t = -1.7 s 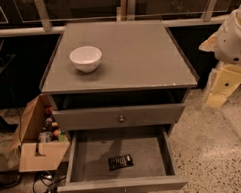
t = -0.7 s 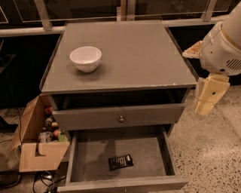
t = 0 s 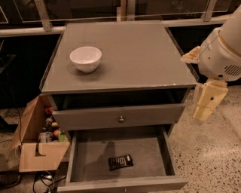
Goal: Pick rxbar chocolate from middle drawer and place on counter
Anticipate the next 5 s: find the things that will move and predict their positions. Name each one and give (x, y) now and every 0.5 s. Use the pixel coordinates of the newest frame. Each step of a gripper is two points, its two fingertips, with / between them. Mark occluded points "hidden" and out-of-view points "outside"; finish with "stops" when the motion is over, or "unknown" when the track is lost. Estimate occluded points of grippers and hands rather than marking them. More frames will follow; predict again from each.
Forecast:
robot gripper with yellow fingers: (181, 59)/(197, 123) (170, 78)/(184, 139) (165, 87)/(178, 148) (156, 96)/(162, 154) (149, 103)/(152, 158) (145, 109)/(145, 161) (139, 113)/(138, 161) (134, 117)/(133, 162) (135, 121)/(134, 166) (135, 127)/(133, 170) (133, 133)/(131, 173)

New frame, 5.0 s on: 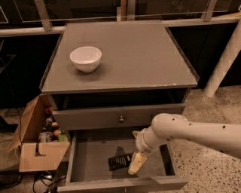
robot gripper with yellow fingers: (133, 133)/(131, 173) (132, 134)/(130, 175) (130, 136)/(129, 175) (130, 137)/(128, 174) (130, 138)/(128, 175) (131, 136)/(129, 172) (129, 135)/(127, 170) (126, 137)/(124, 170) (124, 142)/(122, 175) (123, 145)/(122, 176) (121, 147)/(120, 176)

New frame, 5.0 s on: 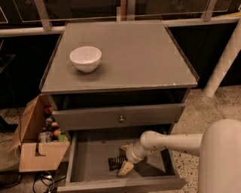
black rxbar chocolate bar: (120, 162) (121, 160) (121, 158) (122, 156) (126, 153) (129, 151) (133, 153) (136, 154) (138, 153) (146, 146) (154, 139)
robot gripper with yellow fingers: (121, 147)/(120, 176) (120, 149)/(119, 169) (119, 151)/(118, 163) (120, 149)/(119, 161) (125, 145)/(122, 158) (129, 143)/(126, 156) (133, 144)/(129, 158) (136, 145)/(132, 159) (138, 143)/(134, 158) (145, 137)/(142, 151) (153, 131)/(149, 144)

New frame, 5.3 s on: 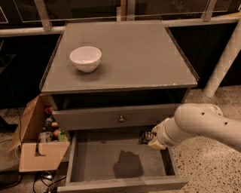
black rxbar chocolate bar: (153, 138) (157, 135) (163, 127) (164, 125) (169, 117) (173, 105) (173, 98) (170, 79) (166, 66) (158, 59) (152, 57)
robot gripper with yellow fingers: (152, 130)/(148, 144) (155, 127)/(152, 141) (162, 119)/(158, 133) (162, 116)/(158, 131) (168, 108)/(163, 124) (173, 97)/(167, 113) (173, 89)/(166, 106) (169, 70)/(163, 85) (165, 57)/(159, 72) (157, 52)/(152, 64) (150, 52)/(146, 63)

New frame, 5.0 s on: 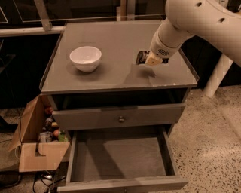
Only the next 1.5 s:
black rxbar chocolate bar: (152, 57) (151, 64) (151, 69) (151, 71)
robot gripper with yellow fingers: (150, 52)/(146, 63) (148, 58)/(145, 70) (149, 63)/(147, 74) (148, 64)/(146, 76)

